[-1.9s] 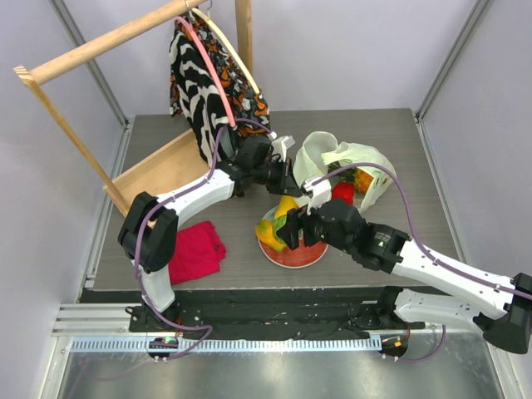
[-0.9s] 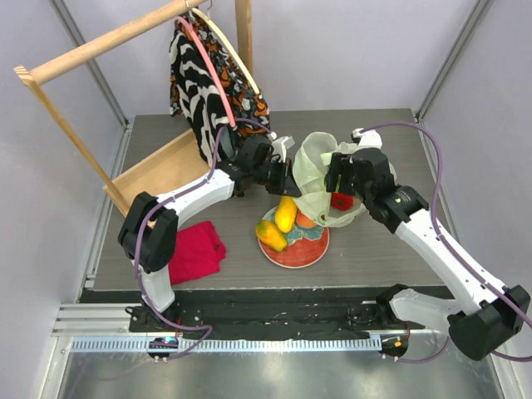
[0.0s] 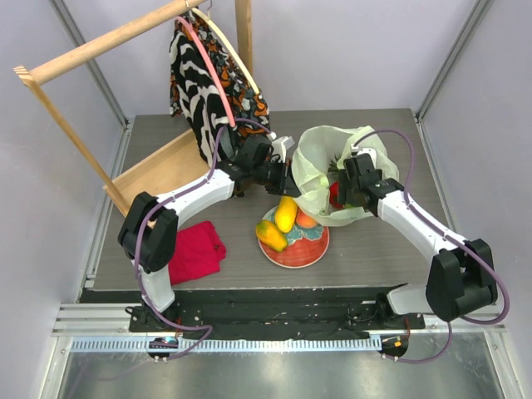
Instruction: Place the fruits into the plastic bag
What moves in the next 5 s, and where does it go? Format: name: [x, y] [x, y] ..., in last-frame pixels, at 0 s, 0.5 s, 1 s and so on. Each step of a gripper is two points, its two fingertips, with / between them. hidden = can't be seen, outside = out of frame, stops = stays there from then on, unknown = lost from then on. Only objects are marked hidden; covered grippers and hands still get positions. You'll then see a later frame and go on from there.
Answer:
robot's right gripper: [345, 198]/[368, 198] [342, 203]/[364, 203] [336, 202]/[364, 203] [337, 181]/[363, 182] [312, 190]/[329, 185] [287, 217]/[302, 208] [274, 241]/[291, 228] [268, 245]/[286, 230] [267, 246]/[283, 232] [268, 244]/[280, 233] [265, 249]/[277, 237]

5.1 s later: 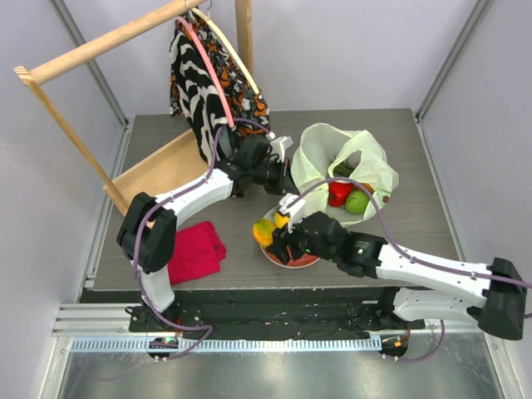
orange-green papaya: [266, 234] [297, 201] [323, 188] [337, 189] hidden [345, 203] [343, 206] stops
robot's right gripper: [269, 247]/[281, 234] [287, 219]/[301, 211] [321, 193]/[337, 191] [341, 198]/[359, 198] [354, 195]/[372, 196] [339, 208]/[356, 210] [335, 204]/[359, 205] [329, 189]/[349, 188] [290, 216]/[304, 207] [278, 235]/[295, 225] [285, 224]/[306, 215]

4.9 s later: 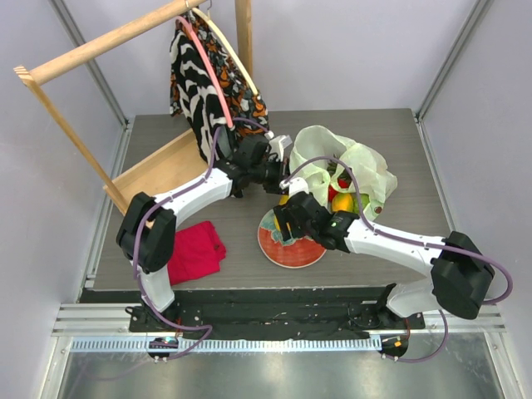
pale green plastic bag: [343, 175] [343, 175] [343, 175] [343, 176] [343, 178] [343, 179] [343, 179] [343, 178] [342, 178] [340, 182] [339, 185]
peach: hidden hidden hidden hidden hidden [309, 220] hidden [315, 224] [307, 229] [323, 179] [339, 167]
robot's right gripper: [282, 227]/[302, 219] [295, 215]/[318, 206] [278, 226]/[299, 213] [275, 223]/[296, 210] [289, 211]/[313, 202] [300, 216]/[325, 211] [301, 220]/[326, 216] [303, 222]/[323, 217] [295, 231]/[314, 222] [310, 188]/[332, 180] [336, 159]/[361, 159]

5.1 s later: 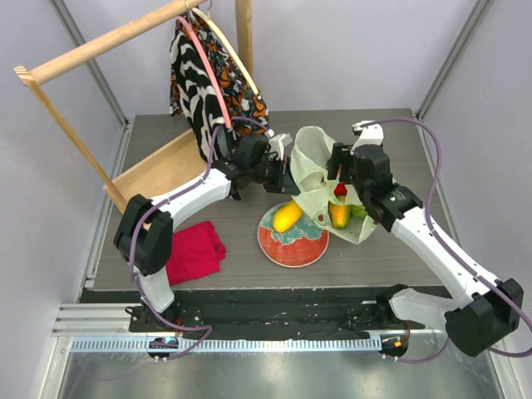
peach: [343, 165] [338, 166] hidden hidden hidden [343, 176] stops
robot's right gripper: [332, 162]/[356, 161] [316, 162]/[338, 161] [337, 161]/[360, 163] [335, 174]/[358, 175] [332, 176]/[356, 178] [332, 172]/[359, 174] [315, 175]/[337, 172] [272, 229]/[287, 216] [272, 231]/[293, 228] [274, 215]/[297, 223] [280, 212]/[302, 224]

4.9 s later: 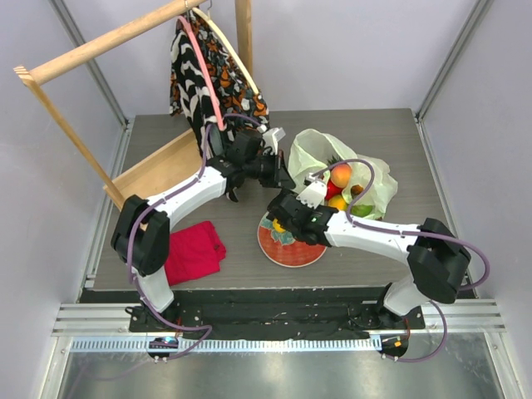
pale green plastic bag: [343, 175] [343, 177] [343, 176] [342, 177] [342, 179] [340, 183] [337, 184] stops
yellow mango: [288, 215] [288, 215] [287, 216] [291, 223] [293, 231] [309, 196] [335, 174] [340, 175] [332, 173] [329, 174] [327, 175]
robot's right gripper: [275, 210]/[298, 221] [285, 214]/[306, 226] [284, 208]/[305, 221] [286, 215]/[302, 224] [291, 228]/[309, 232] [296, 200]/[313, 199] [332, 162]/[353, 164] [333, 172]/[354, 171] [322, 172]/[342, 170] [318, 169]/[344, 166] [320, 161]/[345, 159]

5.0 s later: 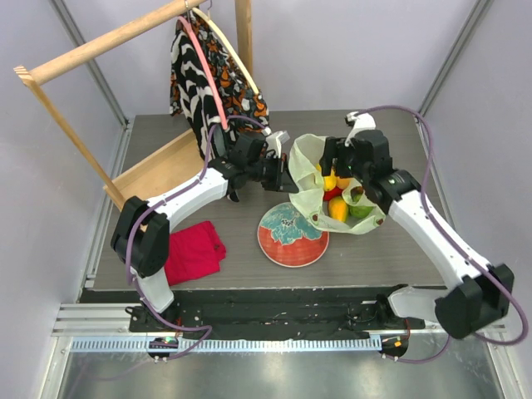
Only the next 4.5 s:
pale green plastic bag: [337, 185] [337, 185] [338, 185] [336, 185] [345, 164] [357, 153] [365, 159] [367, 161] stops
round green fruit: [360, 208] [359, 208] [358, 208] [355, 207] hidden [362, 186] [372, 195] stops
peach: [342, 179] hidden [343, 178] [344, 181] [340, 183] [349, 176] [365, 180] stops
red fruit: [333, 192] [333, 192] [333, 192] [336, 193] hidden hidden [357, 186] hidden hidden hidden
small pineapple: [347, 180] hidden [347, 178] [350, 179] [355, 177] [367, 171] [379, 174] stops
zebra-print garment on pink hanger: [203, 105] [203, 105] [203, 105] [206, 103] [206, 110] [210, 111] [213, 109] [210, 110] [213, 110] [217, 110]
robot's left gripper: [298, 191]/[298, 191] [298, 191]/[298, 191] [298, 191]/[299, 191] [305, 200]/[305, 200] [318, 161]/[318, 161] [332, 141]/[332, 141] [328, 149]/[331, 149] [314, 147]/[338, 155] [301, 190]/[322, 211] [192, 166]/[224, 174]
robot's right gripper: [321, 162]/[346, 160] [333, 192]/[356, 193] [344, 184]/[365, 190] [358, 166]/[358, 166] [385, 112]/[385, 112] [405, 112]/[405, 112] [405, 139]/[406, 140] [394, 132]/[422, 141] [389, 138]/[420, 145] [377, 157]/[405, 162]

